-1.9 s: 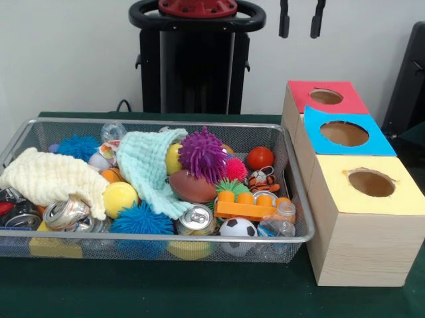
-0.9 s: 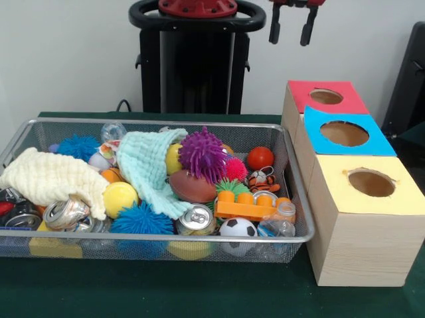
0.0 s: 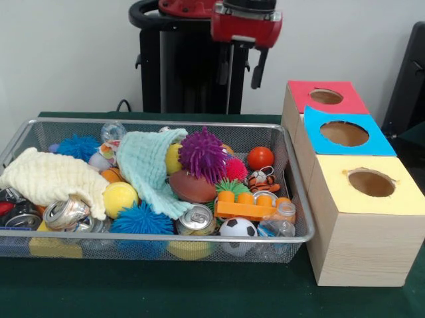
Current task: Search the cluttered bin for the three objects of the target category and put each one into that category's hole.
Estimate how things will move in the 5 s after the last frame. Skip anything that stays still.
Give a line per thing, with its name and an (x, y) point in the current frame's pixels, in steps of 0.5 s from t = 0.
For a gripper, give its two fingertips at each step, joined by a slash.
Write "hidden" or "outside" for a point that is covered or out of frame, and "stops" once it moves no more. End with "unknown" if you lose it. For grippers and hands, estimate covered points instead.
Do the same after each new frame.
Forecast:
gripper: (247, 86)/(222, 83) (204, 102)/(180, 98) (172, 116)/(149, 111) (148, 118)/(127, 111) (133, 117)/(114, 109) (122, 133)/(107, 123) (113, 130)/(103, 118) (106, 130)/(100, 118) (105, 132)/(101, 120) (105, 133)/(101, 120) (114, 135)/(110, 121)

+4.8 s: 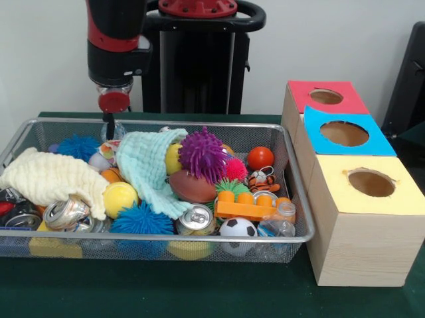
clear plastic bottle with colorful label: (114, 141) (123, 140) (120, 141) stops
gripper: (110, 134)/(106, 120) (133, 133)/(126, 120) (131, 133)/(125, 119) (128, 127)/(122, 113) (124, 125)/(117, 110) (113, 131)/(106, 116) (111, 136)/(104, 121) (109, 140)/(103, 126) (117, 149)/(111, 134) (126, 159)/(120, 144) (126, 164)/(120, 150)

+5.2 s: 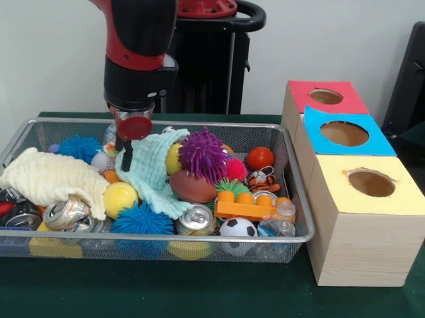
gripper: (124, 164)/(118, 149) (116, 158)/(110, 143) (105, 146)/(99, 132) (99, 133)/(96, 120) (94, 136)/(93, 123) (116, 140)/(112, 127) (136, 149)/(131, 136) (135, 155)/(130, 142) (139, 146)/(133, 133) (133, 134)/(127, 121) (129, 133)/(124, 120)

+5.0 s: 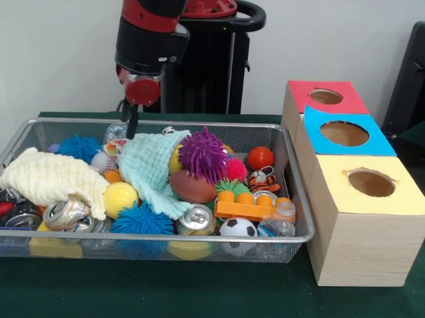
gripper: (127, 132)/(122, 119) (116, 132)/(112, 119) (112, 134)/(109, 122) (122, 137)/(119, 124) (134, 142)/(131, 129) (140, 141)/(136, 127) (143, 143)/(139, 129) (140, 147)/(138, 133) (140, 145)/(137, 130) (141, 142)/(138, 128) (138, 141)/(135, 127)

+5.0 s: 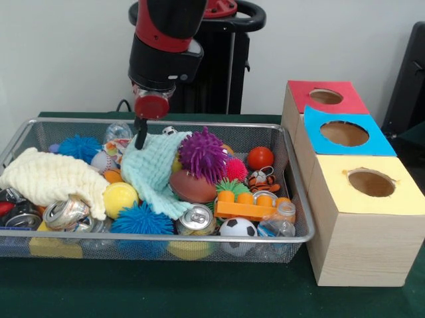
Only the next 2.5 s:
gripper: (139, 141)/(136, 127) (124, 139)/(123, 124) (114, 136)/(114, 122) (116, 141)/(117, 127) (115, 150)/(115, 136) (107, 149)/(109, 136)

